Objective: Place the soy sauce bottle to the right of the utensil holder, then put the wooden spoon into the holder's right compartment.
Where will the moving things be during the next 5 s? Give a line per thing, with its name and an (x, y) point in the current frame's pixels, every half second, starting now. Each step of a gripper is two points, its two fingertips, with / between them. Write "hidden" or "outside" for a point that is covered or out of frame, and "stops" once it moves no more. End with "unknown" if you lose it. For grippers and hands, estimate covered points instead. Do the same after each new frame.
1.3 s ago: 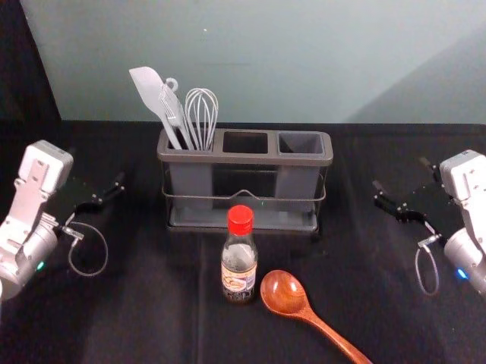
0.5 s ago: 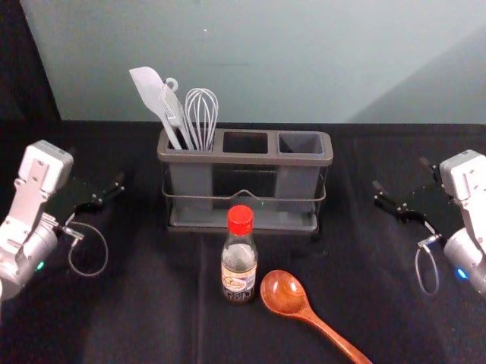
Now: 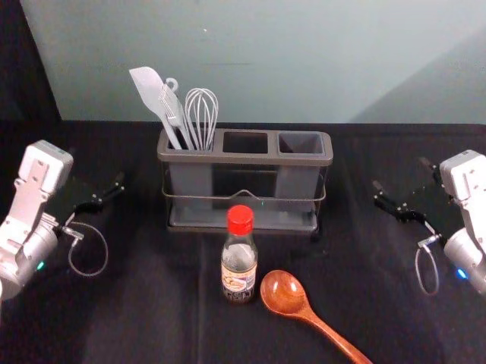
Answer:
robot's right gripper: (380, 186)/(424, 163) (385, 199)/(431, 178) (350, 246)/(394, 218) (299, 289)/(336, 252) (282, 297)/(319, 259) (283, 299)/(319, 262) (284, 319)/(319, 281) (272, 319)/(304, 280) (266, 311)/(297, 273) (262, 312)/(293, 275) (262, 313)/(293, 275)

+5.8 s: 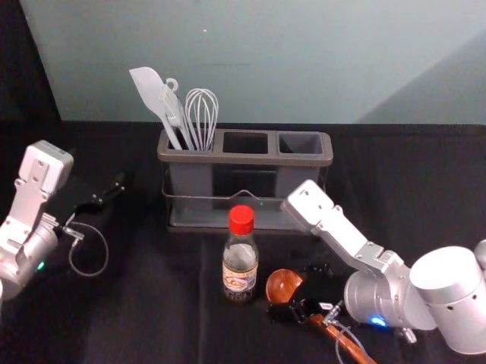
wooden spoon: (318, 318) (344, 311) (369, 305) (390, 297) (393, 282) (396, 267) (381, 211) (366, 155) (351, 104) (335, 71) (317, 54)
robot's right gripper: (270, 307)/(296, 277) (288, 310)/(316, 279) (321, 299)/(351, 269) (341, 264)/(375, 234) (349, 232)/(391, 200) (348, 234)/(389, 201) (341, 218)/(383, 185) (321, 127)/(366, 90) (313, 65)/(363, 26) (307, 24)/outside (288, 16)/outside

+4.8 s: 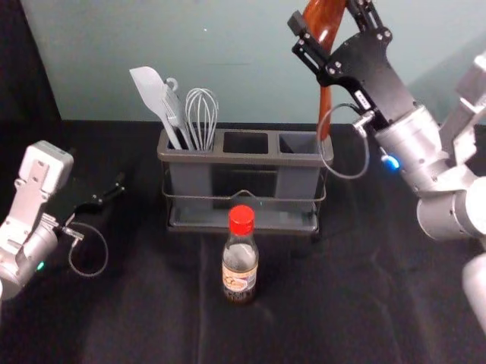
wooden spoon: (325, 55) (307, 62) (296, 98) (290, 112) (283, 126) (287, 137) (289, 143) stops
robot's right gripper: (296, 17)/outside (279, 21)/outside (275, 59)/(314, 39) (274, 80)/(312, 59) (273, 79)/(319, 54) (291, 59)/(341, 33) (293, 101)/(349, 69) (300, 152)/(359, 118) (284, 223)/(337, 187) (248, 256)/(294, 215) (227, 234)/(270, 197)

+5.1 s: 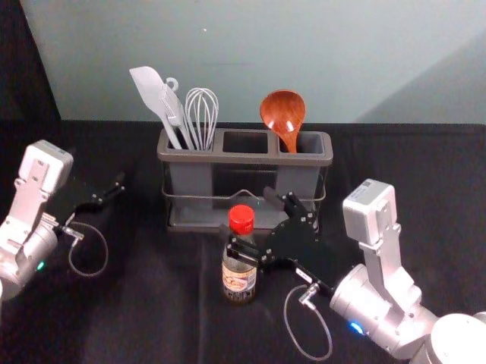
soy sauce bottle with red cap: (240, 256) (240, 256) (240, 256) (251, 253) (263, 249) (311, 249) (360, 249) (388, 227) (375, 197) (360, 183) (353, 182)
robot's right gripper: (225, 230)/(268, 194) (213, 225)/(256, 191) (213, 223)/(240, 201) (222, 217)/(239, 204) (247, 210)/(264, 197) (298, 206)/(315, 192) (352, 207)/(369, 194) (381, 185)/(398, 174) (367, 151)/(382, 142) (351, 139)/(367, 131) (346, 138)/(362, 131)

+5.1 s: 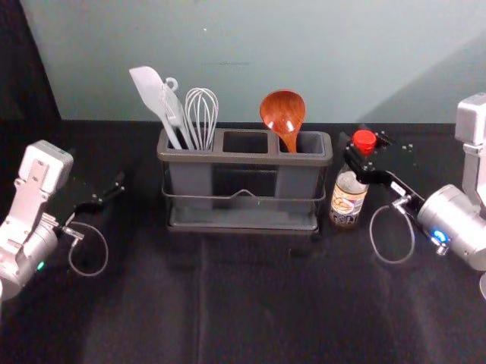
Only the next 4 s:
robot's right gripper: (346, 139)/(362, 132) (346, 140)/(361, 133) (344, 141)/(365, 132) (350, 132)/(391, 115) (388, 97)/(441, 73) (412, 118)/(465, 95) (399, 160)/(448, 139) (400, 157)/(448, 137) (400, 156)/(449, 136)

